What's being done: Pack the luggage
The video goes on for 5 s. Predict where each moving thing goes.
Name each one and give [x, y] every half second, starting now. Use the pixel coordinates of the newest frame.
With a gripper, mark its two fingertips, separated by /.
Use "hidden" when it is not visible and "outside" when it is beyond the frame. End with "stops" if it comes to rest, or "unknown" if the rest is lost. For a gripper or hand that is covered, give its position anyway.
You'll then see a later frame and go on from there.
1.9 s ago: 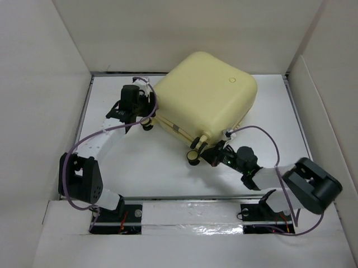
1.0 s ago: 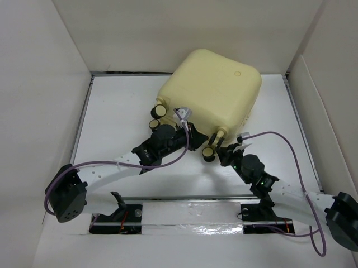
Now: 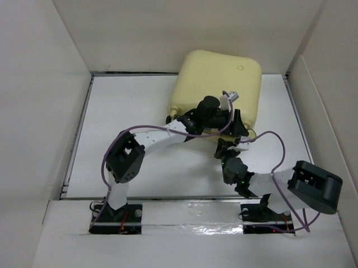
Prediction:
pale yellow wheeled suitcase: [216, 95] [213, 95] [213, 95] [213, 95] [214, 95] [222, 100] [230, 105] [228, 106] [227, 109] stops
robot's left gripper: [241, 131]/[249, 133] [172, 100]/[185, 99] [149, 120]/[169, 123] [155, 115]/[174, 120] [164, 116]/[173, 118] [189, 130]/[199, 132] [204, 141]/[214, 141] [193, 134]/[202, 133] [190, 137]/[197, 136] [189, 136]/[194, 134] [191, 138]/[194, 135]
robot's right gripper: [218, 138]/[218, 138] [209, 140]/[209, 140] [208, 140]/[208, 140] [209, 140]/[209, 140] [212, 138]/[212, 138] [233, 138]/[233, 138] [200, 147]/[200, 147] [181, 140]/[181, 140] [180, 161]/[188, 156] [192, 148]/[206, 141] [178, 142]/[194, 135]

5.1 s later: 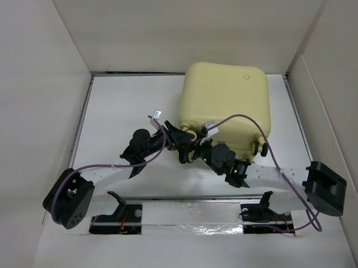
robot's left gripper: [191, 138]/[194, 135] [187, 137]/[191, 134] [165, 132]/[174, 130] [163, 147]/[167, 146] [173, 144]/[177, 145] [172, 139]/[177, 140] [176, 137]/[181, 138] [178, 137]/[180, 137] [176, 136]/[178, 136] [161, 127]/[163, 127] [176, 144]/[182, 147]
robot's right gripper: [177, 142]/[192, 134] [175, 138]/[187, 133] [175, 139]/[185, 134] [176, 138]/[186, 134] [175, 139]/[185, 133] [174, 139]/[183, 133] [175, 139]/[184, 133] [175, 138]/[184, 132] [175, 138]/[184, 132] [181, 142]/[190, 136] [181, 142]/[190, 136]

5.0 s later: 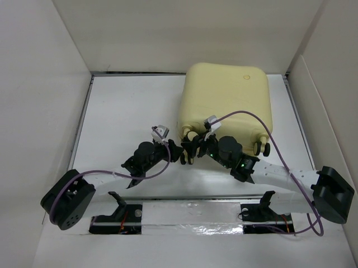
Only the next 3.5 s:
pale yellow wheeled suitcase: [226, 109] [226, 109] [226, 111] [226, 112] [226, 114] [216, 116] [207, 119] [199, 121]
robot's left gripper: [176, 144]/[183, 147] [178, 140]/[184, 142] [180, 139]/[181, 140] [168, 135]/[170, 136] [171, 131]/[173, 131] [144, 116]/[149, 113] [121, 115]/[132, 107] [117, 122]/[132, 118]
robot's right gripper: [181, 142]/[190, 136] [181, 142]/[190, 136] [181, 141]/[190, 135] [180, 144]/[188, 138] [187, 152]/[194, 144] [172, 154]/[178, 146] [153, 164]/[164, 148] [222, 126]/[240, 118]

